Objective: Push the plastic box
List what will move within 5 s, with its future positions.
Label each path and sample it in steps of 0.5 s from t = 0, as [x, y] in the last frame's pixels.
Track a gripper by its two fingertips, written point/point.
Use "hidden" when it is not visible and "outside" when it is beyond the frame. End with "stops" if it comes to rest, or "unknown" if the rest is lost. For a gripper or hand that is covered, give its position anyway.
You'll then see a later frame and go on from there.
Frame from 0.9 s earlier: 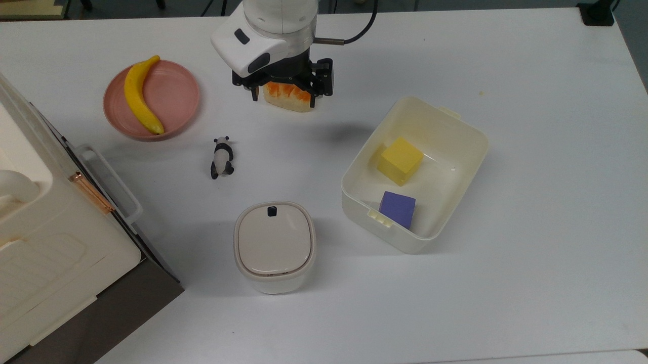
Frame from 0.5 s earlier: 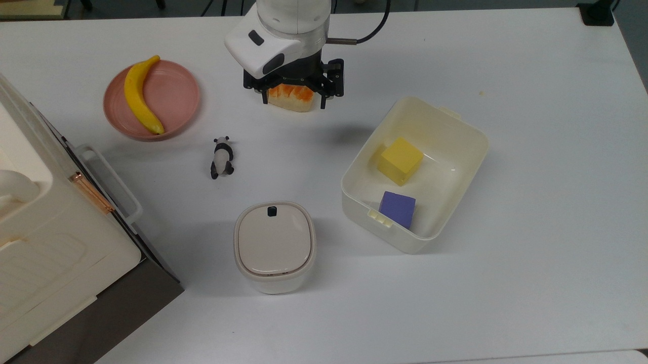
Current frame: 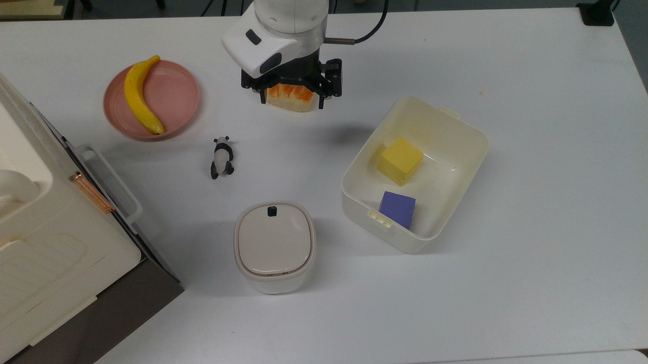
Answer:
translucent plastic box: [415, 175] [415, 175] [415, 175] [415, 175] [415, 175] [416, 175] [432, 185] [438, 188] stops
yellow cube: [400, 161] [400, 161] [400, 161] [400, 161] [400, 161] [401, 161] [416, 169] [421, 173] stops
blue cube: [397, 211] [397, 211] [397, 211] [397, 211] [397, 211] [398, 212] [412, 221] [419, 224] stops
gripper: [267, 100]/[319, 105] [265, 99]/[317, 105] [266, 100]/[318, 105] [288, 102]/[338, 92] [315, 117]/[350, 87] [345, 151]/[373, 119] [370, 161]/[394, 129] [377, 166]/[400, 135] [335, 121]/[377, 104] [281, 95]/[335, 93] [271, 88]/[326, 85]

